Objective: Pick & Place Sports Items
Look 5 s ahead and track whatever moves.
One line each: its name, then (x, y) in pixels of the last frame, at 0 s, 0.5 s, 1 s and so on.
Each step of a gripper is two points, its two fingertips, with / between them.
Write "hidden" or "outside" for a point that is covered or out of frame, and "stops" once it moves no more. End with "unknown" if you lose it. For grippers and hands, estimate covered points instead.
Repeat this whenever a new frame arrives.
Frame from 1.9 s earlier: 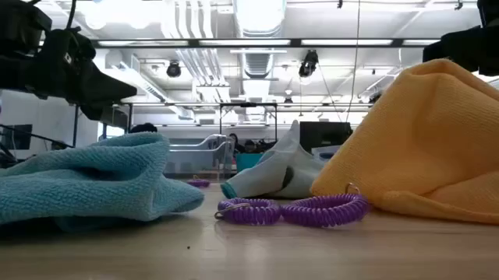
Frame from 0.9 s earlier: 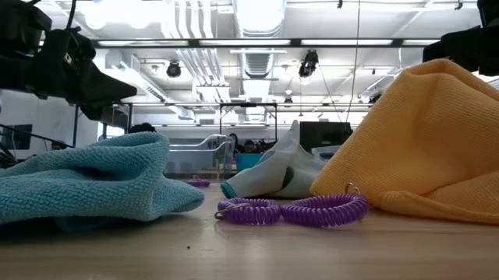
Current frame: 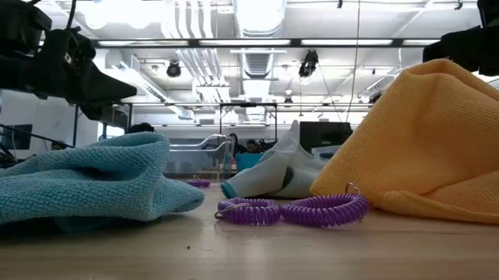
robot's left gripper: (136, 93)/(136, 93) (136, 93)/(136, 93) (136, 93)/(136, 93) (136, 93)/(136, 93) (136, 93)/(136, 93) (135, 92)/(135, 92) (134, 65)/(134, 65) (133, 44)/(133, 44) (133, 41)/(133, 41) (131, 35)/(131, 35) (131, 43)/(131, 43)
robot's right gripper: (445, 41)/(445, 41) (445, 41)/(445, 41) (445, 41)/(445, 41) (445, 41)/(445, 41) (444, 27)/(444, 27) outside outside outside outside (377, 57)/(377, 57) (406, 98)/(406, 98)

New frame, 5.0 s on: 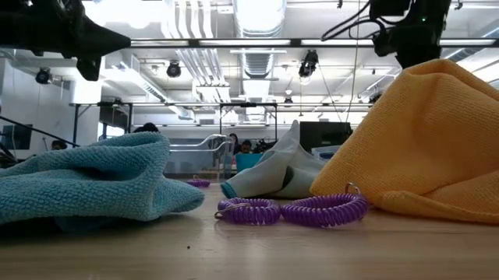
robot's left gripper: (131, 43)/(131, 43) (130, 51)/(130, 51) (130, 49)/(130, 49) (130, 50)/(130, 50) (129, 54)/(129, 54) (130, 54)/(129, 54) (130, 54)/(130, 54) (129, 58)/(129, 58) (128, 60)/(128, 60) (126, 70)/(126, 70) (126, 71)/(126, 71)
robot's right gripper: (406, 98)/(406, 98) (418, 126)/(424, 128) (423, 149)/(433, 150) (430, 178)/(440, 174) (422, 184)/(430, 178) (431, 190)/(440, 186) (435, 189)/(436, 189) (417, 160)/(417, 160) (314, 99)/(314, 99) (266, 125)/(266, 126) (267, 144)/(268, 144)

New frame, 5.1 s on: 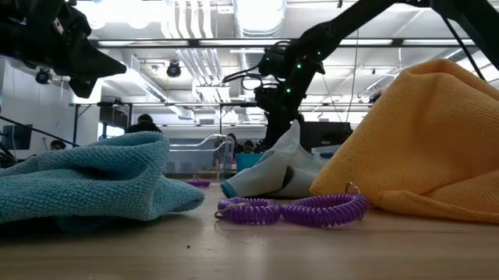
robot's left gripper: (126, 71)/(126, 71) (125, 72)/(125, 72) (133, 59)/(133, 59) (197, 75)/(197, 75) (269, 88)/(271, 80) (290, 105)/(293, 107) (279, 106)/(292, 103) (290, 92)/(299, 88) (299, 98)/(311, 94) (288, 105)/(312, 95) (284, 125)/(309, 121)
robot's right gripper: (267, 142)/(268, 143) (272, 120)/(278, 124) (311, 79)/(311, 92) (350, 42)/(340, 57) (380, 64)/(368, 75) (375, 67)/(365, 75) (372, 65)/(363, 73) (372, 65)/(363, 73) (374, 65)/(363, 72) stops

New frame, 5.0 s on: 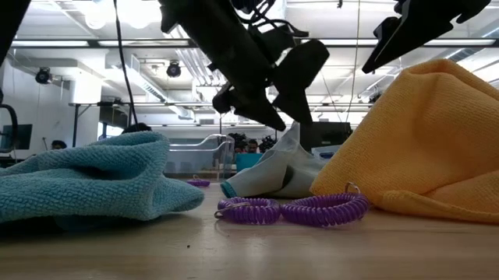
gray cloth with teal trim: (282, 169) (281, 170) (281, 172) (279, 163) (269, 139) (255, 111) (250, 105) (246, 105) (211, 83) (206, 93) (202, 115)
robot's left gripper: (284, 125)/(309, 121) (278, 132)/(302, 131) (283, 139)/(292, 138) (290, 131)/(291, 131) (264, 70)/(265, 70) (257, 28)/(257, 27) (252, 22)/(252, 22) (243, 26)/(243, 26) (214, 13)/(214, 13) (210, 19)/(210, 19) (211, 39)/(211, 39)
robot's right gripper: (376, 66)/(363, 72) (376, 66)/(363, 73) (377, 70)/(364, 76) (378, 74)/(365, 80) (375, 75)/(363, 81) (358, 74)/(344, 80) (323, 57)/(312, 64) (320, 71)/(308, 73) (319, 67)/(308, 71) stops

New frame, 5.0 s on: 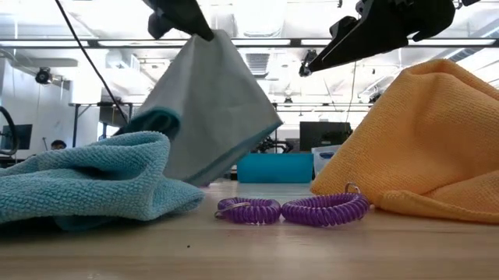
gray cloth with teal trim: (202, 115) (223, 115) (225, 120) (222, 131) (228, 136) (216, 143) (224, 136) (229, 138) stops
robot's left gripper: (211, 39)/(211, 39) (223, 41)/(223, 41) (229, 39)/(229, 39) (248, 24)/(248, 24) (224, 70)/(224, 70) (222, 72)/(222, 72) (230, 49)/(230, 49) (238, 56)/(238, 56) (237, 54)/(237, 54) (233, 59)/(233, 59) (233, 61)/(233, 60)
robot's right gripper: (322, 67)/(308, 71) (322, 67)/(309, 72) (322, 68)/(309, 72) (322, 68)/(309, 72) (324, 71)/(310, 75) (324, 71)/(311, 75) (305, 28)/(292, 40) (274, 37)/(267, 47) (241, 59)/(237, 66) (238, 71)/(235, 74) (237, 73)/(237, 74)

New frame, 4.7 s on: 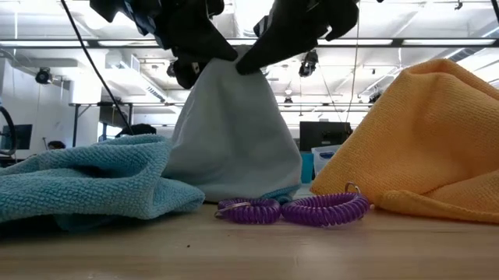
gray cloth with teal trim: (230, 138) (232, 135) (234, 132) (236, 129) (237, 128) (239, 125) (239, 122) (237, 111) (217, 78) (201, 64) (197, 63)
robot's left gripper: (232, 60)/(232, 60) (232, 68)/(232, 59) (231, 85)/(231, 64) (224, 103)/(224, 88) (224, 102)/(224, 95) (227, 98)/(227, 98) (228, 100)/(228, 100) (232, 92)/(232, 92) (219, 17)/(219, 17) outside outside
robot's right gripper: (237, 73)/(237, 73) (238, 74)/(237, 74) (237, 67)/(237, 67) (247, 50)/(247, 50) (247, 50)/(247, 50) (247, 50)/(247, 50) (252, 22)/(246, 33) outside outside outside outside/(222, 21)

